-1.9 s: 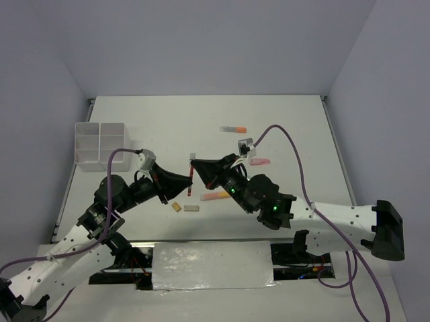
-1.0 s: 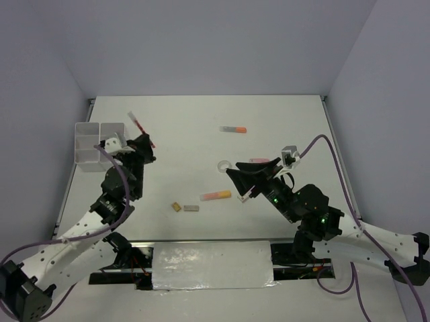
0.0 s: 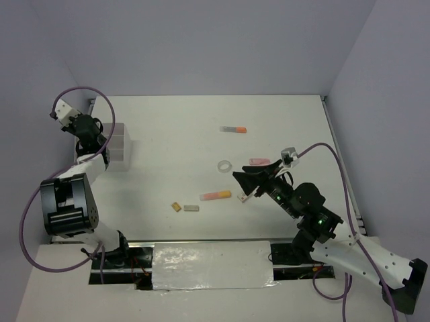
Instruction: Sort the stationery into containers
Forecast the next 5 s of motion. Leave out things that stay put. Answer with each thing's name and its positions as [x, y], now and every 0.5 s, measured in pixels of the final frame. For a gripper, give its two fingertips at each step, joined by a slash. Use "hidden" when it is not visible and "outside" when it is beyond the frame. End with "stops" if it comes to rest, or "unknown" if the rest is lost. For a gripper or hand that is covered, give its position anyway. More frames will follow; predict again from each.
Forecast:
pink highlighter with yellow-orange cap: [216, 195] [216, 195] [216, 195] [216, 195] [216, 195] [216, 195] [216, 196] [209, 188] [178, 147] [130, 124] [100, 116]
robot's left gripper: [73, 117]/[75, 115] [81, 123]/[83, 121] [81, 130]/[88, 122] [71, 119]/[87, 101] [111, 112]/[134, 99] [199, 178]/[217, 191] [216, 187]/[227, 204] [220, 194]/[224, 199] [205, 159]/[211, 163] [108, 115]/[115, 110] [91, 115]/[97, 110]
robot's right gripper: [233, 171]/[242, 166] [232, 174]/[241, 169] [232, 174]/[241, 169] [230, 174]/[240, 169] [229, 171]/[247, 166] [248, 169]/[267, 167] [248, 177]/[267, 172] [255, 179]/[275, 173] [259, 178]/[278, 173] [252, 180]/[269, 173] [241, 182]/[259, 174]

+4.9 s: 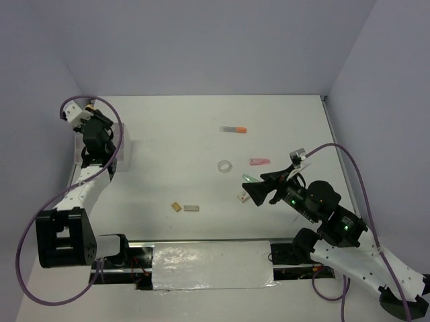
pink highlighter with yellow-orange cap: [99, 115] [101, 118] [101, 119] [110, 129] [116, 132] [117, 132] [117, 132] [118, 133] [118, 133] [118, 133] hidden
grey highlighter with orange cap: [233, 129] [233, 129] [233, 129] [233, 129] [233, 129] [233, 129] [233, 129] [233, 129] [234, 129] [230, 126] [184, 100]
robot's left gripper: [91, 115]/[97, 110] [93, 117]/[98, 112] [95, 119]/[100, 114] [93, 117]/[102, 110] [95, 106]/[114, 93] [175, 93]/[197, 95] [224, 106]/[234, 120] [227, 122]/[237, 135] [233, 129]/[241, 140] [235, 132]/[238, 136] [215, 112]/[220, 115]
robot's right gripper: [242, 182]/[260, 174] [236, 182]/[254, 174] [232, 183]/[250, 174] [230, 183]/[249, 174] [233, 181]/[251, 173] [254, 172]/[274, 166] [253, 180]/[272, 173] [248, 185]/[266, 177] [253, 185]/[270, 176] stops

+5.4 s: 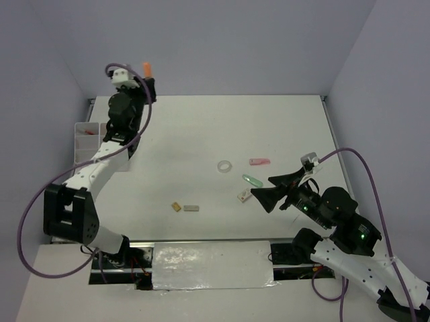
grey highlighter with orange cap: [148, 80] [109, 95] [105, 109] [104, 114] [105, 116] [117, 124] [128, 131] [128, 131] [128, 131] [128, 131] hidden
robot's left gripper: [147, 80]/[154, 79] [98, 104]/[102, 99] [97, 114]/[100, 108] [101, 116]/[105, 112] [101, 120]/[105, 115] [98, 126]/[107, 114] [97, 129]/[104, 119] [88, 107]/[99, 94] [113, 64]/[131, 52] [148, 105]/[163, 96] [134, 126]/[147, 116]
robot's right gripper: [250, 187]/[267, 177] [246, 189]/[262, 178] [241, 188]/[258, 177] [239, 189]/[255, 178] [239, 189]/[255, 178] [239, 189]/[255, 178] [239, 189]/[255, 178] [237, 188]/[253, 177] [213, 175]/[232, 167] [216, 183]/[234, 175] [216, 189]/[232, 180]

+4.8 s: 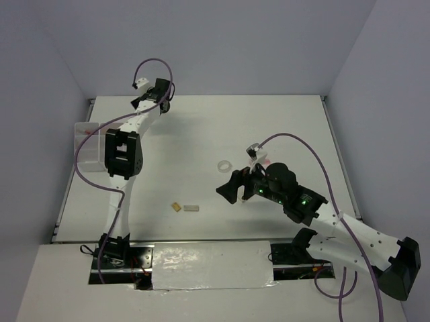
robot's left gripper: [141, 118]/[154, 109] [133, 132]/[145, 122] [132, 133]/[143, 123] [131, 132]/[143, 121] [131, 134]/[141, 123] [131, 137]/[142, 126] [132, 139]/[141, 130] [133, 139]/[142, 131] [133, 140]/[140, 133] [134, 138]/[138, 135] [139, 138]/[142, 135]
robot's right gripper: [217, 188]/[233, 179] [216, 192]/[231, 182] [215, 193]/[230, 182] [214, 194]/[228, 183] [214, 195]/[228, 184] [215, 196]/[228, 184] [218, 195]/[231, 181] [222, 194]/[234, 180] stops

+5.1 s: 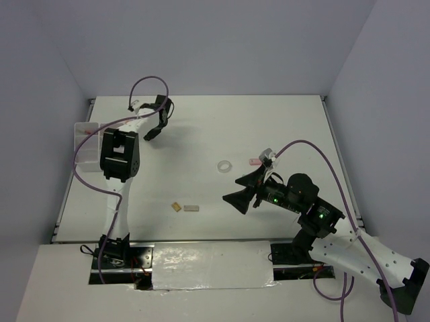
grey highlighter with orange cap: hidden [128, 131] hidden hidden hidden hidden hidden hidden hidden [190, 126] [193, 150]
robot's left gripper: [145, 139]/[149, 136] [159, 144]/[166, 140] [139, 132]/[150, 115] [141, 149]/[150, 134] [139, 148]/[147, 132] [139, 146]/[146, 133] [141, 141]/[142, 138] [146, 139]/[149, 135] [159, 114]/[164, 111] [189, 146]/[194, 149] [186, 166]/[190, 169]
robot's right gripper: [223, 195]/[235, 180] [223, 195]/[235, 180] [221, 195]/[233, 180] [220, 196]/[232, 181] [219, 196]/[232, 182] [219, 197]/[231, 183] [219, 198]/[231, 183] [219, 197]/[232, 183] [223, 191]/[237, 178] [227, 160]/[242, 151] [193, 160]/[213, 155]

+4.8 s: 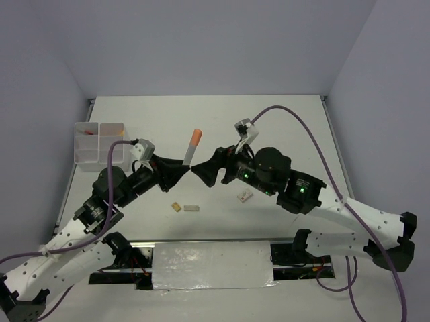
grey highlighter with orange cap: [192, 148] [192, 154] [188, 159] [186, 166] [189, 185] [188, 195] [187, 200] hidden hidden hidden hidden
robot's left gripper: [185, 162]/[189, 166] [186, 167]/[190, 171] [186, 166]/[190, 170] [167, 157]/[184, 173] [178, 172]/[185, 196] [190, 181]/[191, 194] [191, 178]/[192, 185] [141, 125]/[148, 123] [80, 123]/[84, 118] [86, 123]/[89, 118] [87, 124]/[90, 119]
robot's right gripper: [192, 165]/[211, 157] [191, 150]/[206, 148] [190, 148]/[192, 148] [184, 166]/[186, 162] [187, 196]/[187, 191] [185, 201]/[184, 195] [184, 208]/[184, 178] [220, 176]/[236, 156] [222, 187]/[237, 167] [222, 192]/[234, 170] [222, 193]/[235, 171]

